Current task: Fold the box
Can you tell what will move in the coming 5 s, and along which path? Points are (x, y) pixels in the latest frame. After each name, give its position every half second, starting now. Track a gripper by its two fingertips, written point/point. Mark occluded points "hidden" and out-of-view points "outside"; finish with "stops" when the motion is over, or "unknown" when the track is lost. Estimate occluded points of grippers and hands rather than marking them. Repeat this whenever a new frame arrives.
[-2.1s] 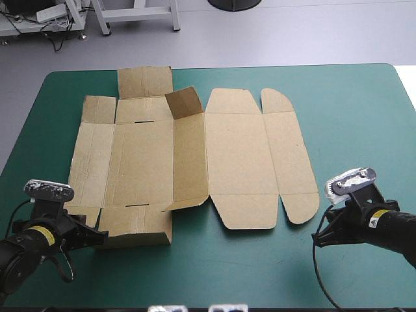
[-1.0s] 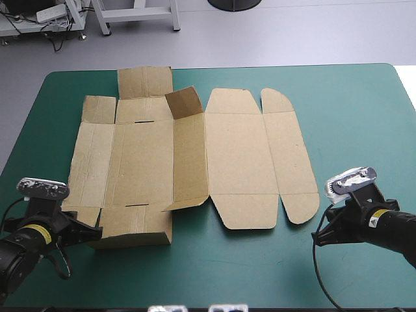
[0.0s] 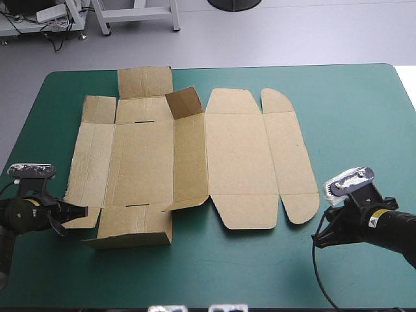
brown cardboard box: (185, 159) (185, 159) (185, 159) (185, 159) (188, 158) (203, 155) (206, 154) (212, 155) (227, 161) (232, 155) (234, 161)
left gripper: (66, 207)/(58, 211) (38, 165)/(35, 171) (56, 177)/(48, 184) (79, 185)/(63, 197) (90, 182)/(74, 193) (111, 182)/(96, 188) (118, 179)/(110, 183) (125, 177)/(121, 180) (136, 174)/(132, 176) (141, 142)/(136, 144) (156, 123)/(152, 123)
right gripper: (326, 216)/(329, 211) (324, 208)/(327, 203) (323, 206)/(327, 202) (323, 205)/(326, 201) (322, 205)/(325, 201) (320, 205)/(324, 201) (320, 205)/(323, 201) (319, 206)/(322, 201) (317, 207)/(321, 202) (316, 206)/(319, 202) (321, 188)/(325, 183)

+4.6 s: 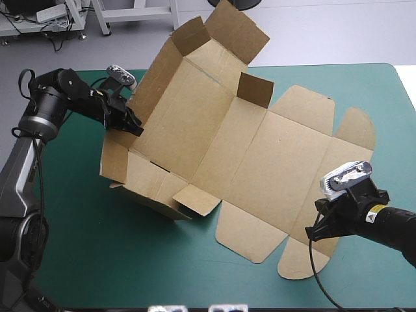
brown cardboard box: (233, 153) (234, 164) (234, 175) (232, 184) (230, 191) (233, 196) (230, 194) (227, 192) (222, 191) (216, 192) (214, 193)
left gripper: (142, 133)/(136, 135) (162, 120)/(158, 119) (182, 107)/(179, 103) (191, 105)/(189, 99) (187, 122)/(185, 117) (188, 131)/(187, 125) (185, 130)/(184, 124) (182, 130)/(181, 124) (179, 129)/(177, 123) stops
right gripper: (316, 206)/(319, 201) (324, 181)/(327, 176) (331, 157)/(335, 151) (336, 138)/(340, 133) (336, 122)/(340, 117) (331, 103)/(335, 97) (316, 100)/(319, 95) (301, 96)/(304, 94) (296, 99)/(299, 97) (289, 107)/(291, 105) (283, 127)/(286, 124)

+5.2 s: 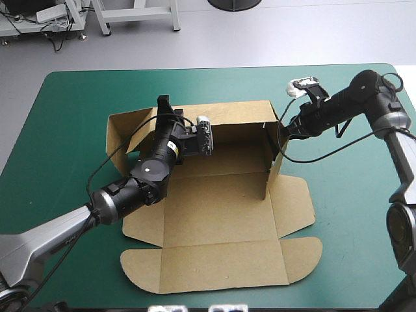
left gripper: (177, 128)/(176, 122) (177, 129)/(176, 123) (177, 129)/(176, 123) (178, 129)/(177, 123) (181, 131)/(180, 125) (183, 134)/(182, 128) (185, 133)/(184, 127) stops
right gripper: (282, 134)/(285, 131) (280, 147)/(281, 143) (282, 156)/(284, 152) (261, 167)/(263, 164) (253, 163)/(255, 160) (253, 159)/(255, 156) (261, 150)/(264, 147) (263, 148)/(266, 145) (264, 147)/(266, 144) (263, 149)/(266, 146) (259, 163)/(261, 159)

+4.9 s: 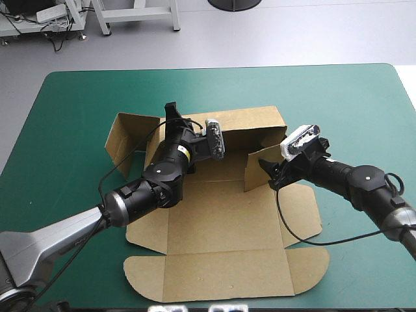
brown cardboard box: (218, 200) (224, 201) (231, 203) (233, 204) (232, 205) (231, 206) (235, 215) (237, 219) (238, 219) (239, 219) (243, 218)
left gripper: (186, 133)/(185, 127) (193, 130)/(191, 124) (200, 127)/(198, 121) (201, 129)/(200, 123) (200, 134)/(198, 128) (199, 137)/(197, 132) (209, 148)/(212, 126) (196, 147)/(199, 121) (173, 143)/(175, 118) (150, 138)/(151, 114) (129, 134)/(128, 116)
right gripper: (258, 162)/(261, 159) (262, 164)/(265, 161) (267, 166)/(269, 162) (273, 160)/(275, 156) (282, 150)/(285, 147) (285, 149)/(288, 145) (279, 153)/(291, 142) (278, 154)/(292, 142) (279, 154)/(292, 143) (279, 154)/(292, 144) (287, 153)/(297, 146)

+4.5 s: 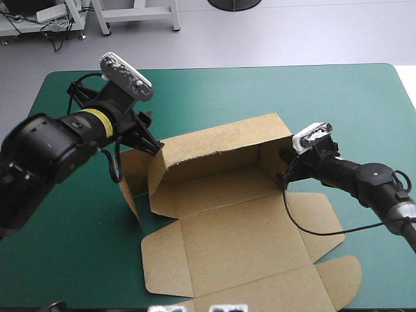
brown cardboard box: (239, 219) (243, 218) (248, 217) (252, 213) (253, 204) (250, 200) (246, 200) (241, 200) (247, 175) (273, 140) (255, 131)
left gripper: (149, 138)/(150, 114) (128, 134)/(127, 116) (107, 130)/(104, 119) (91, 127)/(86, 121) (91, 127)/(86, 121) (91, 127)/(86, 121) (93, 127)/(88, 121) (95, 127)/(89, 121) (94, 125)/(89, 120) (85, 111)/(80, 106) (130, 114)/(127, 110)
right gripper: (280, 154)/(292, 144) (287, 153)/(298, 146) (294, 152)/(303, 148) (298, 147)/(306, 146) (290, 131)/(298, 130) (288, 123)/(300, 123) (283, 131)/(293, 130) (278, 139)/(287, 137) (288, 112)/(295, 111) (328, 80)/(337, 82) (316, 70)/(324, 73)

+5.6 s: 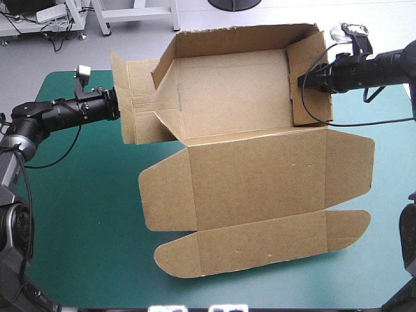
brown cardboard box: (246, 150) (252, 154) (252, 156) (249, 157) (243, 159) (236, 161) (230, 161) (230, 165) (222, 166) (220, 173) (224, 186)
left gripper: (142, 101)/(142, 97) (155, 98)/(155, 94) (169, 103)/(168, 99) (177, 106)/(176, 101) (177, 104)/(177, 100) (177, 108)/(176, 104) (182, 108)/(180, 104) (181, 116)/(180, 112) (171, 120)/(165, 117) (168, 125)/(160, 122) (172, 133)/(163, 131)
right gripper: (298, 83)/(307, 84) (297, 85)/(305, 87) (291, 85)/(299, 87) (285, 86)/(293, 89) (278, 89)/(287, 91) (267, 90)/(275, 92) (260, 90)/(269, 92) (259, 93)/(268, 95) (255, 95)/(264, 97) (257, 105)/(266, 106) (261, 119)/(270, 120)

